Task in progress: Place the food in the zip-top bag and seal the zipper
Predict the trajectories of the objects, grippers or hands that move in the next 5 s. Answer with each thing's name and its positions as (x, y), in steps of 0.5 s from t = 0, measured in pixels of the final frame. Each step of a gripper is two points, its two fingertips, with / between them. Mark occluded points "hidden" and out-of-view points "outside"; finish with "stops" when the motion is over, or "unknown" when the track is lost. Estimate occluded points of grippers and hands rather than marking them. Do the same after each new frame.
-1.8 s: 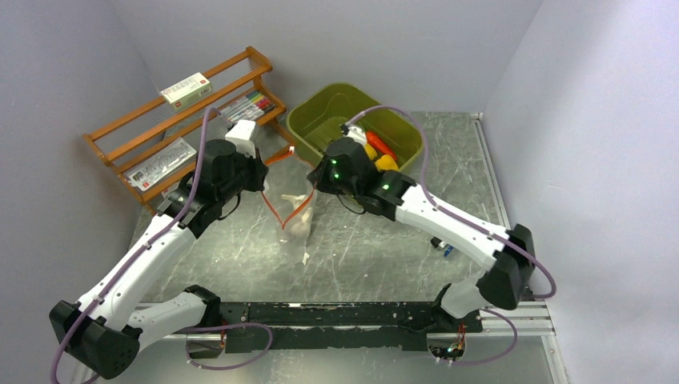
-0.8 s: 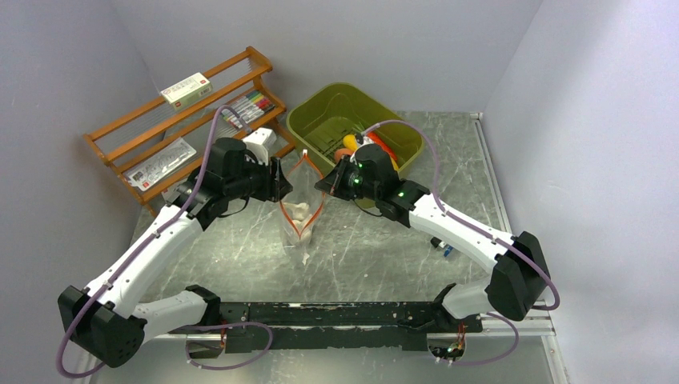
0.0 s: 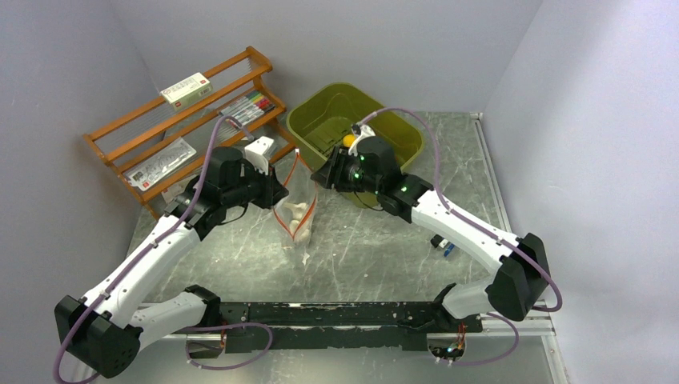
yellow toy mango: (362, 150) (362, 150) (362, 150) (364, 150) (365, 151) (365, 150) (367, 146) (369, 138) (366, 130) (341, 139) (302, 162)
robot's right gripper: (313, 176)/(324, 177) (340, 134)/(358, 134) (353, 137)/(373, 132) (352, 149)/(370, 140) (355, 151)/(369, 143) (355, 149)/(367, 142) (357, 144)/(370, 136) (360, 135)/(374, 129) (364, 134)/(380, 130) (351, 137)/(365, 132) (302, 168)/(312, 158)

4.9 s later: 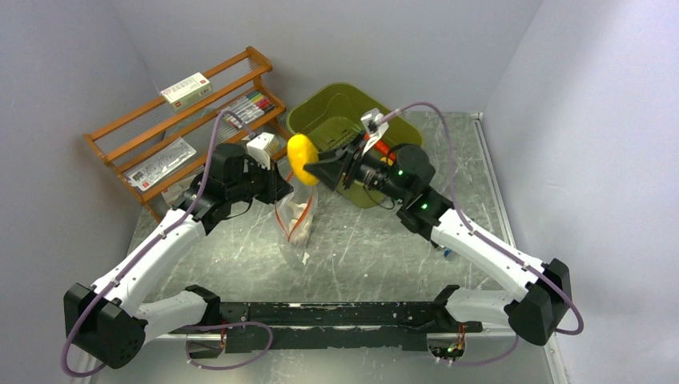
yellow toy mango: (303, 159) (290, 182) (295, 184) (299, 188) (300, 204) (299, 220) stops
robot's right gripper: (306, 164)/(316, 155) (291, 187)/(302, 177) (294, 186)/(306, 177) (298, 193)/(311, 183) (297, 194)/(311, 183) (293, 191)/(310, 179) (300, 166)/(319, 155) (336, 133)/(355, 128) (349, 134)/(365, 127) (360, 144)/(375, 136) (365, 141)/(378, 132)

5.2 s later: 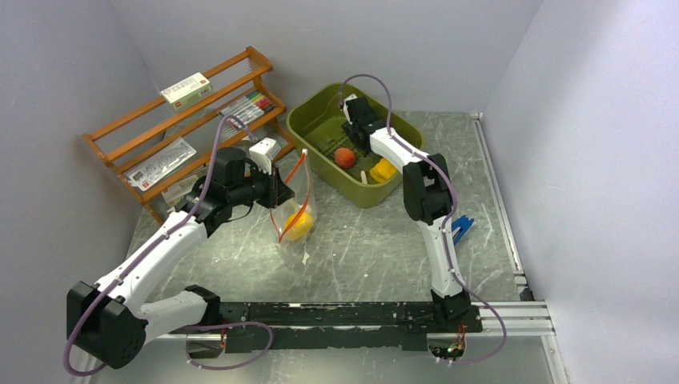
toy carrot with green top: hidden hidden hidden hidden (369, 120) (349, 126) (316, 150) (294, 160) (292, 168) (296, 173) (303, 188)
robot's right gripper: (365, 142)/(378, 134) (367, 142)/(379, 133) (368, 142)/(377, 136) (366, 129)/(375, 122) (362, 118)/(373, 112) (342, 122)/(355, 117) (310, 154)/(319, 144) (286, 161)/(294, 149) (285, 172)/(294, 160) (289, 179)/(297, 166) (288, 181)/(299, 163)

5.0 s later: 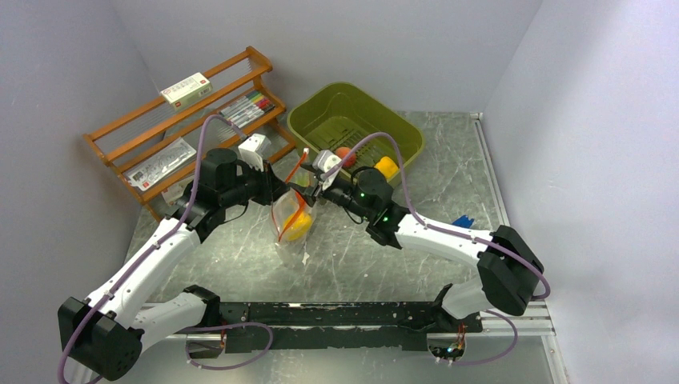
red toy peach: (345, 158) (345, 158) hidden hidden (345, 158) (348, 159) (353, 163) (360, 165) stops
robot's right gripper: (288, 182)/(299, 165) (290, 181)/(297, 169) (292, 148)/(310, 133) (331, 123)/(350, 117) (334, 131)/(354, 125) (334, 146)/(355, 140) (338, 159)/(359, 153) (359, 148)/(370, 145) (358, 126)/(371, 122) (351, 140)/(370, 134) (357, 130)/(378, 125)

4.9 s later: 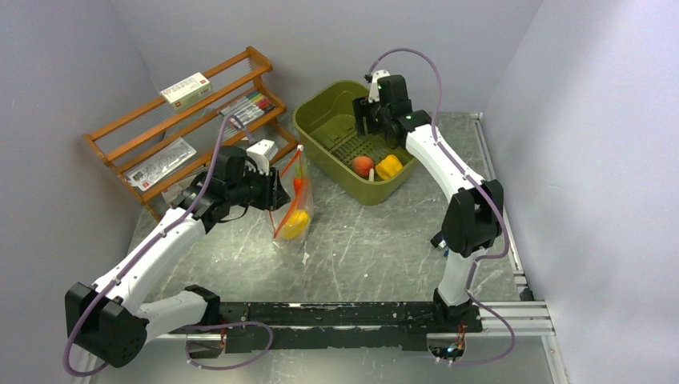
red toy peach: (363, 165) (363, 165) (363, 165) (363, 166) (363, 167) (364, 167) (365, 157) (368, 139) (338, 135) (321, 155) (300, 176)
robot's right gripper: (357, 127)/(378, 122) (358, 149)/(379, 143) (353, 145)/(374, 141) (358, 142)/(379, 140) (350, 160)/(376, 160) (354, 168)/(374, 166) (355, 161)/(373, 160) (361, 136)/(381, 136) (337, 125)/(358, 121) (313, 155)/(330, 151) (290, 173)/(305, 171)

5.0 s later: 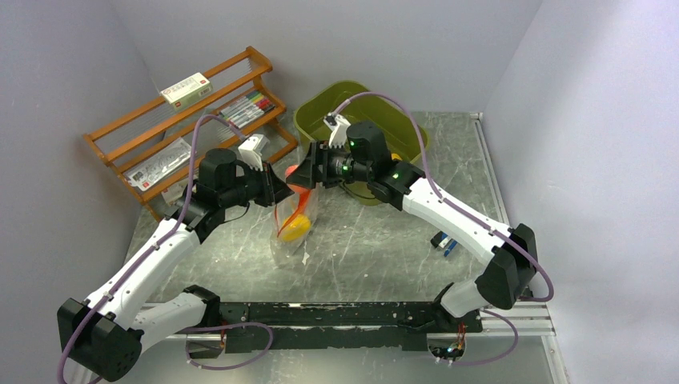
red toy peach: (298, 178) (311, 188) (310, 193) (295, 206) (290, 207) (289, 211) stops
robot's left gripper: (292, 189)/(294, 190) (289, 189)/(290, 190) (286, 190)/(287, 190) (286, 190)/(287, 190) (284, 190)/(286, 190) (286, 191)/(287, 191) (287, 199)/(289, 200) (286, 201)/(287, 201) (286, 208)/(287, 208) stops
robot's right gripper: (289, 179)/(304, 177) (301, 191)/(319, 189) (299, 194)/(318, 191) (297, 192)/(319, 187) (301, 177)/(323, 170) (343, 142)/(367, 136) (380, 153)/(402, 146) (379, 150)/(399, 143) (383, 160)/(404, 153) (379, 166)/(404, 159) (380, 165)/(398, 161)

